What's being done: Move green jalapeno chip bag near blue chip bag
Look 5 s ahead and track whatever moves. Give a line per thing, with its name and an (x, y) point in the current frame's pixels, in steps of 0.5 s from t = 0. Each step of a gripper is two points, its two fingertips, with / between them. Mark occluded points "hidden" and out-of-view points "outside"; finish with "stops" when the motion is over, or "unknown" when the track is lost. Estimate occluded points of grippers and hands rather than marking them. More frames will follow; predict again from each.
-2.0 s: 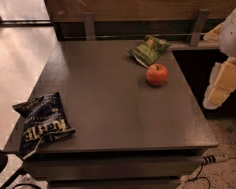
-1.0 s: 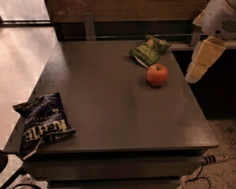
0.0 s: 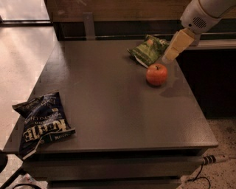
green jalapeno chip bag: (149, 51) (149, 51) (149, 51) (149, 51) (149, 51) (149, 51) (148, 51) (147, 49) (146, 48) (145, 48) (144, 48)
robot gripper: (166, 61)/(181, 20) (157, 58)/(176, 24) (150, 55)/(172, 27) (148, 53)/(170, 27) (143, 49)/(165, 27) (142, 48)/(163, 30) (142, 48)/(162, 35) (141, 49)/(157, 37) (141, 50)/(152, 40) (140, 50)/(147, 43) (139, 51)/(142, 47)

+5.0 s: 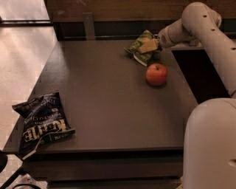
green jalapeno chip bag: (144, 48) (144, 48) (144, 48) (144, 48) (144, 48) (145, 43) (145, 41) (147, 36) (149, 29) (149, 26) (145, 30)
robot gripper: (139, 51)/(142, 47) (139, 51)/(142, 47) (139, 51)/(142, 47) (139, 51)/(142, 47) (139, 51)/(142, 47) (141, 45)/(144, 42) (142, 43)/(145, 40) (145, 38)/(147, 35) (148, 32)/(150, 29) (149, 30)/(151, 26) (145, 34)/(147, 31)

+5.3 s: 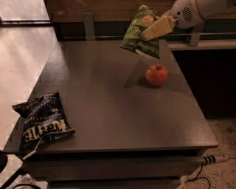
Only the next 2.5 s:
green jalapeno chip bag: (142, 32) (130, 44) (120, 54) (112, 60) (108, 61) (104, 63)
robot gripper: (143, 37)/(144, 33) (133, 50)/(134, 45) (124, 60)/(125, 55) (116, 66)/(117, 60) (112, 67)/(113, 62) (107, 69)/(108, 63)

